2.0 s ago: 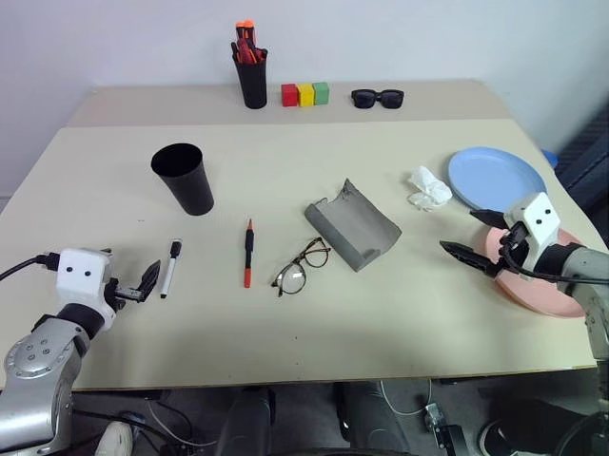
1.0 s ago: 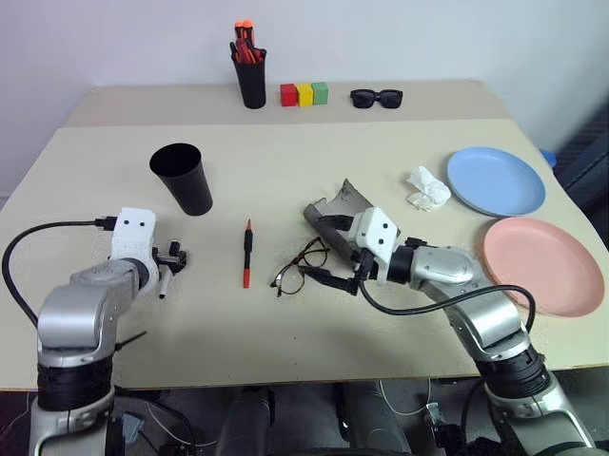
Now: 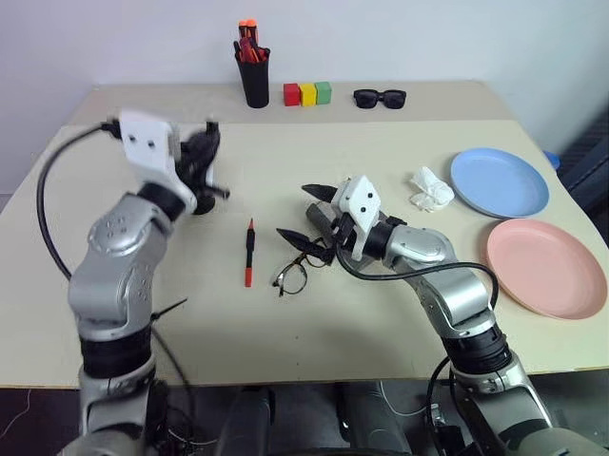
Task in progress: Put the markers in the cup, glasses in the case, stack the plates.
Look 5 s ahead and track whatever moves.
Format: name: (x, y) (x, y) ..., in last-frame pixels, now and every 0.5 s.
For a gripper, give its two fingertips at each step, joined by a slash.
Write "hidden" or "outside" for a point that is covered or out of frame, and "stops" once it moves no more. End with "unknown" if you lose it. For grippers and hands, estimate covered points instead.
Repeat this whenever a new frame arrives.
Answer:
white marker with black cap: (210, 158) (156, 125) hidden hidden hidden hidden hidden hidden hidden hidden hidden
red and black marker: (248, 254) (248, 254) (248, 254) (248, 254) (241, 254) (206, 191) (158, 94) (161, 110) (162, 117) hidden (194, 169)
left gripper: (217, 132)/(207, 131) (159, 105)/(150, 103) (168, 105)/(133, 109) (241, 220)/(211, 221) (246, 243)/(235, 242) (210, 179)/(203, 179) (160, 81)/(152, 81) (163, 97)/(155, 97) (200, 117)/(184, 107) (291, 152)/(253, 114) (325, 235)/(329, 194)
right gripper: (276, 229)/(301, 187) (248, 200)/(281, 164) (252, 206)/(283, 171) (297, 246)/(314, 199) (305, 267)/(317, 217) (287, 245)/(305, 200) (260, 200)/(290, 164) (256, 206)/(286, 168) (274, 213)/(303, 173) (324, 224)/(348, 181) (344, 255)/(364, 210)

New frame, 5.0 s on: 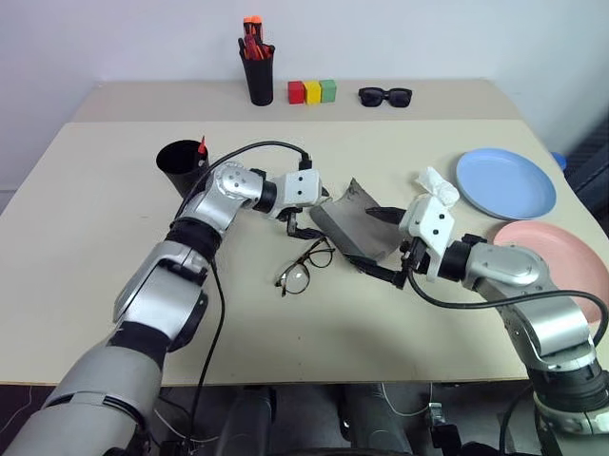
tortoiseshell eyeglasses: (302, 266) (310, 229) (327, 229) (308, 297) (315, 298) (315, 298) (315, 298) (313, 296) (313, 297) (311, 300) (346, 326)
grey glasses case: (357, 225) (355, 226) (339, 188) (343, 188) (343, 188) (343, 188) (329, 204) (305, 229) stops
left gripper: (325, 235)/(329, 194) (327, 223)/(325, 218) (315, 201)/(313, 197) (314, 260)/(314, 245) (326, 246)/(326, 220) (324, 219)/(319, 198) (310, 224)/(308, 219) (278, 265)/(278, 242) (276, 233)/(268, 208) (261, 251)/(246, 230) (261, 249)/(247, 227)
right gripper: (344, 255)/(364, 210) (343, 260)/(368, 218) (336, 256)/(360, 213) (328, 256)/(351, 210) (329, 257)/(352, 213) (330, 258)/(354, 216) (335, 257)/(360, 214) (338, 282)/(348, 230) (329, 293)/(332, 248) (329, 274)/(329, 270) (343, 299)/(344, 295)

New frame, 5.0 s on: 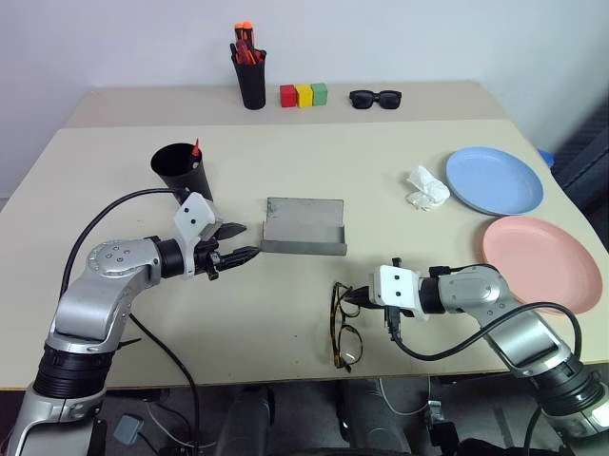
tortoiseshell eyeglasses: (346, 326) (346, 326) (346, 326) (342, 328) (336, 329) (328, 266) (317, 216) (314, 229) (312, 230) (313, 230) (316, 223)
left gripper: (261, 249)/(247, 227) (258, 249)/(244, 227) (255, 251)/(240, 230) (255, 255)/(240, 234) (254, 261)/(241, 239) (238, 275)/(223, 252) (232, 263)/(215, 243) (233, 264)/(216, 244) (233, 262)/(215, 242) (233, 253)/(217, 234) (237, 217)/(224, 205)
right gripper: (343, 299)/(344, 295) (370, 309)/(363, 283) (347, 324)/(335, 298) (339, 323)/(332, 308) (332, 319)/(331, 315) (334, 256)/(333, 252) (321, 216)/(322, 212) (318, 229)/(319, 224) (313, 232)/(315, 226) (303, 233)/(305, 223) (312, 226)/(320, 204)

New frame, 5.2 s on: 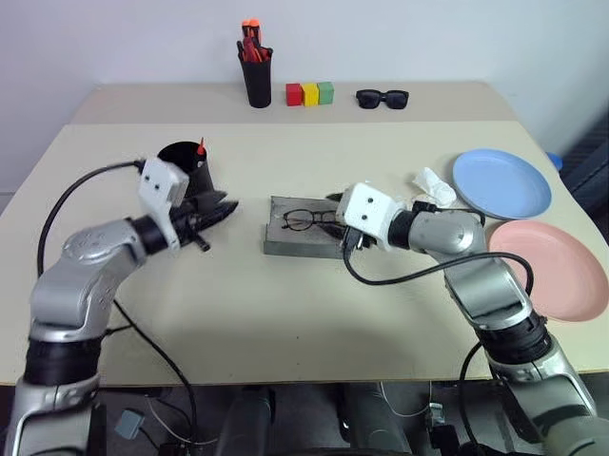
tortoiseshell eyeglasses: (317, 220) (319, 220) (319, 220) (319, 220) (314, 220) (305, 222) (300, 225) (299, 230) (297, 233) (296, 238) (300, 251)
grey glasses case: (308, 229) (308, 229) (308, 229) (308, 229) (308, 229) (307, 230) (305, 232) (305, 233) (305, 234) (303, 238) (303, 250)
left gripper: (239, 202)/(227, 193) (283, 188)/(278, 184) (309, 195)/(304, 190) (310, 193)/(306, 187) (302, 169)/(299, 165) (302, 188)/(298, 184) (298, 191)/(295, 186) (290, 179)/(286, 175) (287, 181)/(283, 177) (292, 205)/(288, 200) (292, 230)/(288, 225)
right gripper: (316, 223)/(325, 197) (327, 256)/(334, 228) (337, 268)/(346, 240) (352, 244)/(359, 225) (354, 222)/(355, 218) (341, 216)/(342, 213) (334, 221)/(335, 217) (327, 240)/(328, 236) (321, 252)/(322, 249) (321, 254)/(322, 251) (338, 247)/(339, 243)

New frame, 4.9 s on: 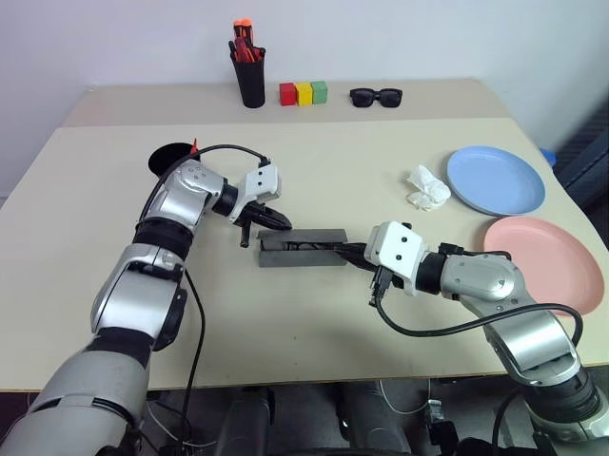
grey glasses case: (303, 248) (304, 259) (303, 247) (303, 247) (304, 252) (306, 261) stops
blue plate: (498, 181) (498, 181) (498, 181) (498, 181) (498, 181) (498, 181) (498, 181) (500, 180) (518, 175) (557, 208) (548, 269)
left gripper: (292, 228)/(288, 223) (293, 238)/(289, 234) (294, 253)/(290, 248) (297, 202)/(294, 198) (284, 219)/(280, 215) (293, 244)/(290, 239) (298, 243)/(294, 238) (291, 219)/(288, 215) (299, 218)/(296, 213) (318, 216)/(314, 212) (320, 220)/(317, 216)
right gripper: (333, 250)/(334, 246) (360, 234)/(361, 229) (357, 234)/(359, 229) (356, 239)/(358, 234) (354, 241)/(356, 236) (357, 237)/(358, 233) (382, 223)/(383, 218) (460, 203)/(464, 197) (477, 203)/(480, 199) (517, 234)/(525, 226) (469, 228)/(487, 215)

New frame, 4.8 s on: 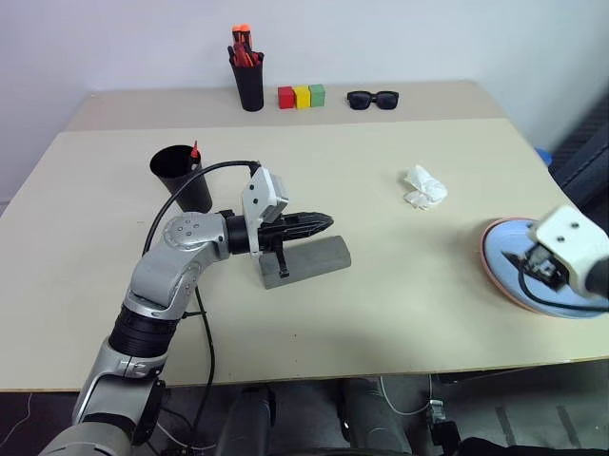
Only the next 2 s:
crumpled white tissue: (430, 190) (425, 188) (455, 190) (533, 259) (559, 292)
left gripper: (334, 221)/(330, 218) (300, 218)/(297, 214) (299, 222)/(295, 219) (272, 234)/(269, 230) (208, 234)/(205, 230)
right gripper: (501, 253)/(525, 235) (420, 192)/(430, 186) (455, 198)/(461, 193) (520, 246)/(542, 232) (453, 213)/(478, 190)

